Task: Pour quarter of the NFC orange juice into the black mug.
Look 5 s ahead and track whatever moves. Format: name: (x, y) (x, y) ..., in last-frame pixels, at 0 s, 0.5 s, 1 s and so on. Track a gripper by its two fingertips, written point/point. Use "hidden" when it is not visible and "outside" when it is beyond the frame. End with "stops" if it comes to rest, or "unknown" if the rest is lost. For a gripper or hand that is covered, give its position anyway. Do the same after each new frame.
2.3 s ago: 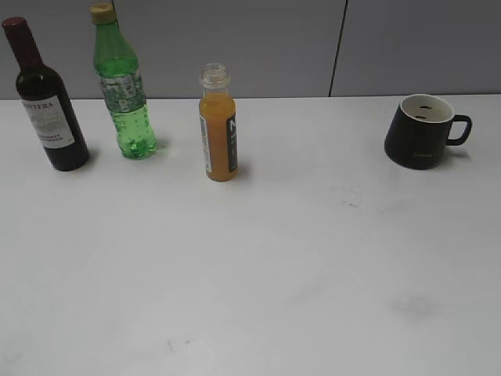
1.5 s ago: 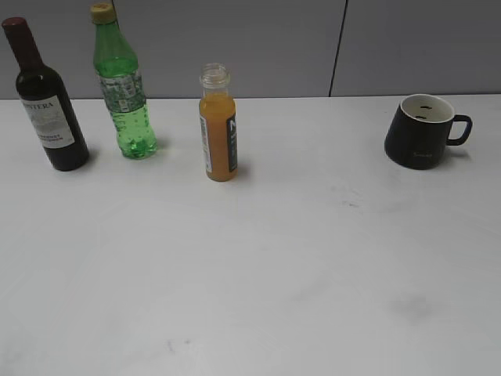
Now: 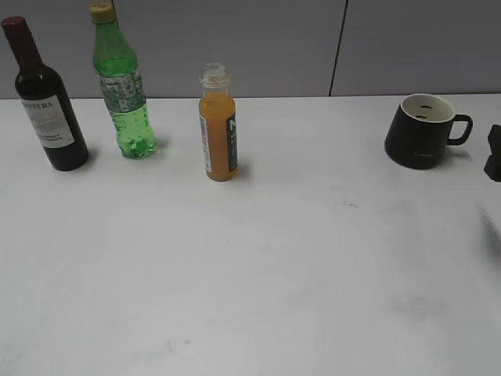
black mug: (423, 132) (423, 132) (423, 132) (422, 131) (422, 130) (421, 129) (419, 128) (417, 127) (415, 129) (419, 116) (380, 122)
robot's right gripper: outside outside (490, 128)/outside (481, 134)/outside (477, 122)/outside (470, 123)/outside (467, 118)/outside (469, 110)/(479, 109) (465, 110)/(467, 110) (474, 92)/(477, 92) (433, 91)/(436, 91)

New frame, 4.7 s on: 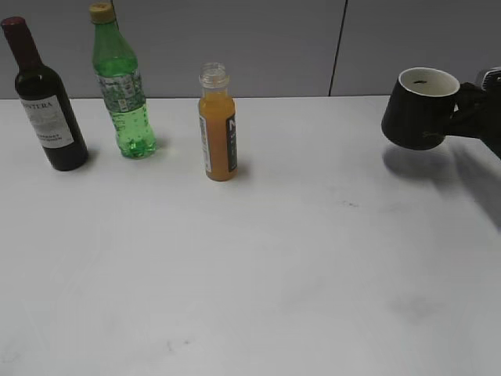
black mug: (421, 108) (356, 130) (288, 182) (245, 228) (239, 241) (237, 247) (237, 249) (238, 251) (236, 252) stops
robot's right gripper: (473, 87)/(476, 87) (409, 99)/(412, 99) (326, 132)/(328, 131) (283, 178)/(285, 177) (277, 194)/(279, 193) (278, 196)/(280, 195) (280, 204)/(285, 202) (273, 212)/(295, 201) (270, 213)/(306, 197) (275, 220)/(313, 203) (295, 228)/(336, 211)

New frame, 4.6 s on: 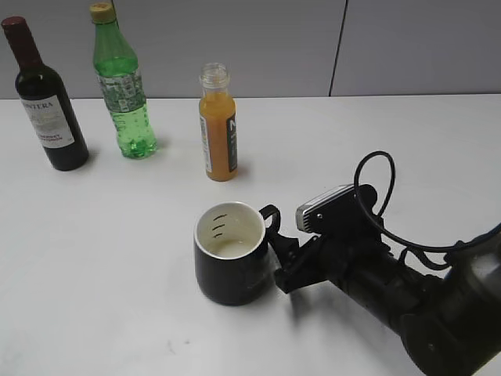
robot's right gripper: (278, 223)/(317, 206) (296, 224)/(337, 206) (308, 191)/(353, 172) (313, 257)/(354, 232) (359, 312)/(397, 275) (438, 289)/(482, 246) outside outside outside stops

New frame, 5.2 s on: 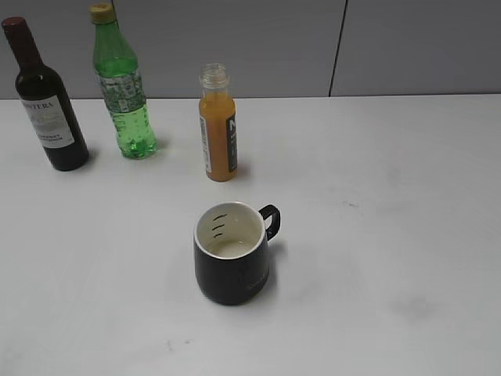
robot's left gripper: outside outside outside outside outside outside/(28, 22) (122, 116)/(162, 136) (172, 122)/(204, 141) (195, 128)/(225, 146) (213, 130)/(243, 148) (220, 126)/(248, 142)

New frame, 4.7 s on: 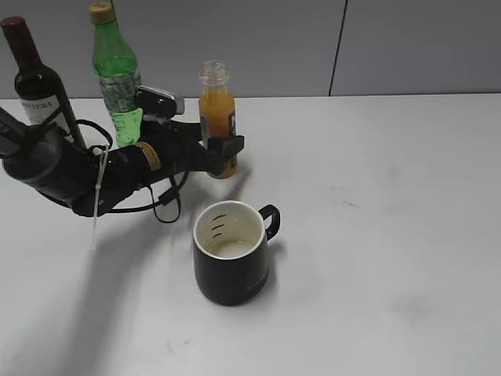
orange juice bottle: (218, 124) (217, 123) (216, 122) (212, 121) (202, 119) (169, 132) (135, 144) (138, 147) (145, 144) (158, 146) (163, 147)
robot's left gripper: (215, 126)/(245, 143) (224, 122)/(252, 138) (228, 126)/(248, 138) (229, 126)/(250, 139) (215, 125)/(236, 140) (160, 132)/(185, 149) (155, 144)/(179, 165) (154, 143)/(176, 168) (158, 133)/(179, 162) (169, 137)/(188, 167) (172, 128)/(188, 160)

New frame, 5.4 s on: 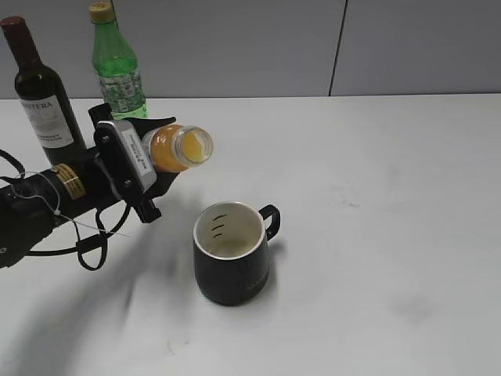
orange juice bottle: (167, 148) (172, 154) (177, 165) (179, 168) (181, 172) stops
robot's left gripper: (175, 120)/(188, 154) (176, 120)/(185, 153) (179, 131)/(186, 163) stops

